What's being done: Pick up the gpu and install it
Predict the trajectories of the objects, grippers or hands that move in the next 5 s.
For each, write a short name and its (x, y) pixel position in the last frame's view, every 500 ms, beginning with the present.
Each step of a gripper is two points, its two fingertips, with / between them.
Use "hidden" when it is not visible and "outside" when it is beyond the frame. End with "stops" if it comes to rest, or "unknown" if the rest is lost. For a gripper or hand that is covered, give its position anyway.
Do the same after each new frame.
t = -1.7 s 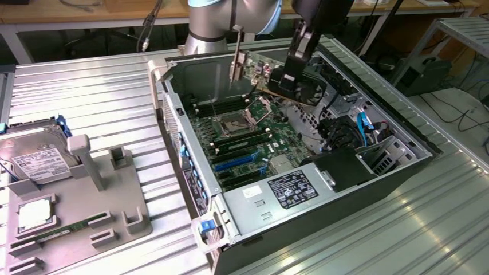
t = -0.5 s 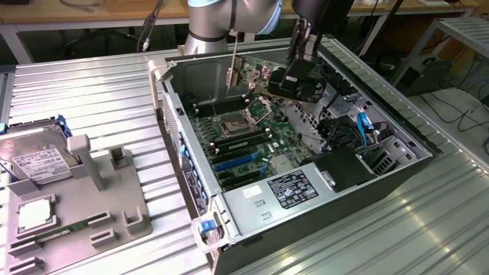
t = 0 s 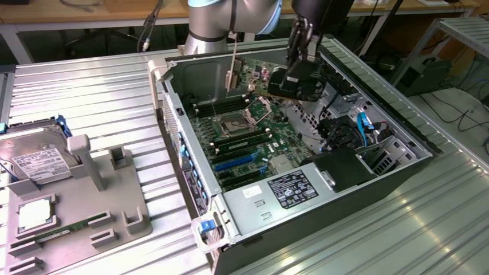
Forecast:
green graphics card with black fan: (275, 79) (275, 81) (274, 82) (274, 82) (273, 83) (273, 84) (273, 85) (272, 86) (271, 88) (270, 91) (269, 93)
gripper: (286, 80)/(287, 87) (286, 81)/(287, 88) (285, 81)/(287, 88) (284, 81)/(287, 89) (284, 82)/(288, 89) (283, 82)/(288, 89) (283, 82)/(288, 89) (283, 82)/(288, 89) (282, 84)/(287, 92) (281, 87)/(285, 94) (280, 89)/(285, 96)

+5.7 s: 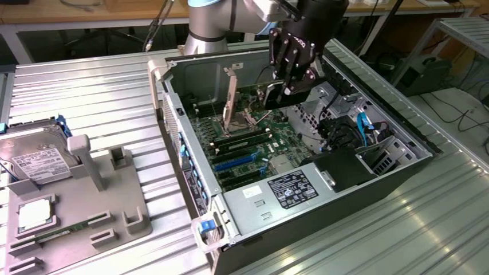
green graphics card with black fan: (267, 97) (264, 101) (261, 105) (257, 108) (255, 112) (254, 115) (252, 118) (250, 121) (248, 124) (246, 126) (244, 128)
gripper: (276, 93)/(281, 100) (272, 97)/(277, 104) (271, 99)/(275, 106) (268, 102)/(273, 109) (267, 105)/(271, 112) (265, 109)/(270, 116) (263, 112)/(268, 119) (261, 113)/(266, 120) (259, 117)/(263, 124) (257, 120)/(261, 127) (255, 123)/(259, 130)

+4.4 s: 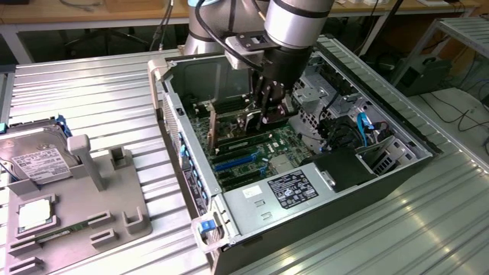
green graphics card with black fan: (246, 126) (245, 128) (244, 131) (244, 133) (243, 135) (242, 137) (240, 137) (239, 138) (238, 139) stops
gripper: (257, 119)/(261, 126) (256, 122)/(260, 129) (254, 124)/(259, 131) (255, 127)/(259, 134) (253, 129)/(258, 136) (250, 130)/(255, 137) (249, 132)/(254, 139) (248, 134)/(252, 141) (248, 135)/(252, 142) stops

